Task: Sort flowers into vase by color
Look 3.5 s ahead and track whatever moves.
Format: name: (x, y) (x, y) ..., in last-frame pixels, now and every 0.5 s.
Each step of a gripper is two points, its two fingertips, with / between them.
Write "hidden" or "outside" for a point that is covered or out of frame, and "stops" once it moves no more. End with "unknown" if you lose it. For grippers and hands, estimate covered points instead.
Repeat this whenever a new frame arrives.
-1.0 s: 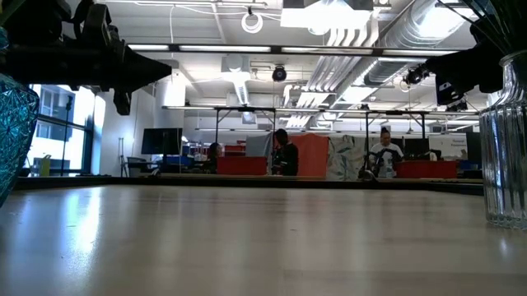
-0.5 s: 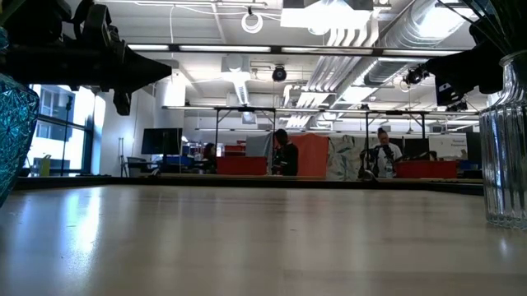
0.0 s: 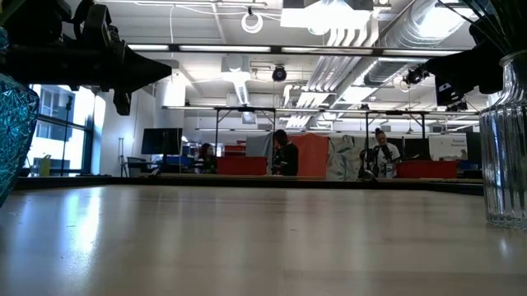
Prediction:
robot's left gripper: (173, 71)/(173, 71) (145, 77)/(145, 77) (131, 66)/(131, 66) stops

